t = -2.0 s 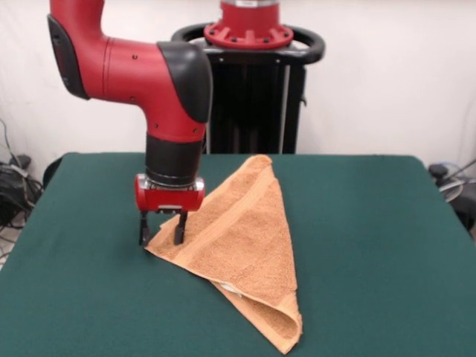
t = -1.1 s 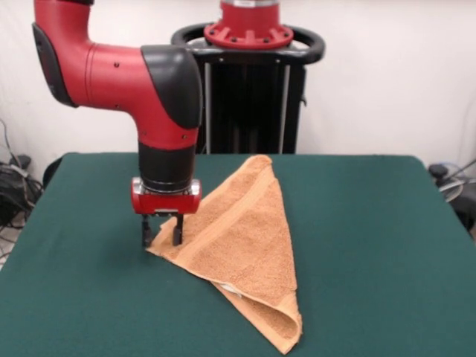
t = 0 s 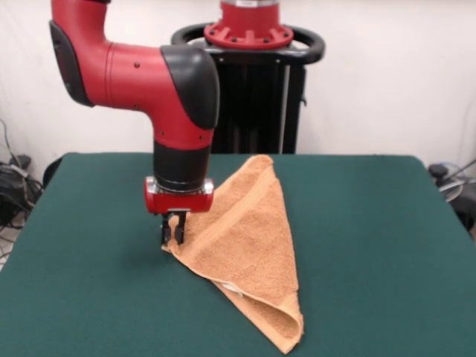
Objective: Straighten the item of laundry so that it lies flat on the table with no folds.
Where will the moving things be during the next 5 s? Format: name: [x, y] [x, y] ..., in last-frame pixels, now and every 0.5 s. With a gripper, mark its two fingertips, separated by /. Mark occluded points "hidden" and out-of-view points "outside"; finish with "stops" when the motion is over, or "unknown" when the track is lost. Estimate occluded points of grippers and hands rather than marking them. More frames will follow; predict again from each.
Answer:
orange towel: [246, 246] [264, 245] [281, 239] [286, 230] [286, 230] [306, 219] [336, 218] [338, 218] [340, 212] [319, 216] [266, 248]
gripper: [176, 242]/[176, 242] [219, 225]/[219, 225] [277, 194]/[277, 194] [287, 193]/[287, 193] [288, 192]/[288, 192] [329, 161]/[329, 161] [360, 160]/[360, 160] [353, 177]/[353, 177] [356, 155]/[356, 155] [319, 141]/[319, 141] [231, 158]/[231, 158]

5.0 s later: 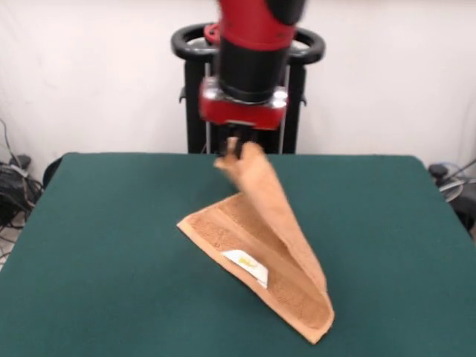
orange towel: [266, 248] [242, 243] [258, 237] [289, 211] [323, 206] [327, 211] stops
gripper: [231, 158]/[231, 158] [189, 156]/[189, 156] [246, 151]/[246, 151] [342, 129]/[342, 129] [388, 106]/[388, 106] [418, 172]/[398, 170] [399, 144]/[377, 139] [377, 129]/[353, 123] [347, 169]/[322, 163] [327, 174]/[302, 167] [307, 197]/[281, 190]

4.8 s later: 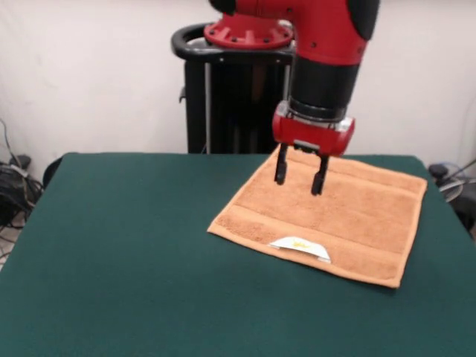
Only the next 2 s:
gripper: [324, 177]/[298, 170] [305, 198]/[280, 191] [304, 191]/[278, 184] [273, 180]/[246, 175] [259, 134]/[229, 132]

